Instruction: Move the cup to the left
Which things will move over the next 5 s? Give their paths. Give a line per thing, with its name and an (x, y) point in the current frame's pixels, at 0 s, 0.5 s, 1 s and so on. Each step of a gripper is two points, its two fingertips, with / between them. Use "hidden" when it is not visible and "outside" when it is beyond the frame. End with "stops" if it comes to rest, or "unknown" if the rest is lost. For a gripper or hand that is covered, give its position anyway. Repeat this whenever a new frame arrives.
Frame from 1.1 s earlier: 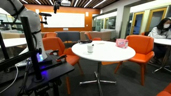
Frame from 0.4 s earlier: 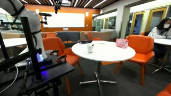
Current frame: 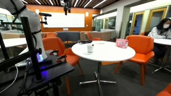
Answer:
white paper cup: (90, 49) (90, 49) (90, 49) (90, 49) (90, 49) (90, 49) (90, 49) (88, 45) (85, 42) (86, 43) (87, 44)
gripper: (70, 13)/(67, 15) (83, 23)/(80, 23) (89, 32)/(85, 32) (89, 39)/(85, 38) (90, 43)/(87, 42) (90, 46)/(86, 46) (89, 48)/(88, 47) (87, 45)/(87, 45) (83, 41)/(83, 41) (84, 43)/(84, 43) (85, 44)/(85, 44)

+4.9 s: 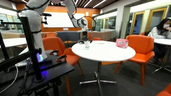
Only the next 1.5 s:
gripper: (85, 44)/(85, 44) (87, 42)/(85, 42) (87, 41)/(83, 41) (86, 36)/(81, 37)

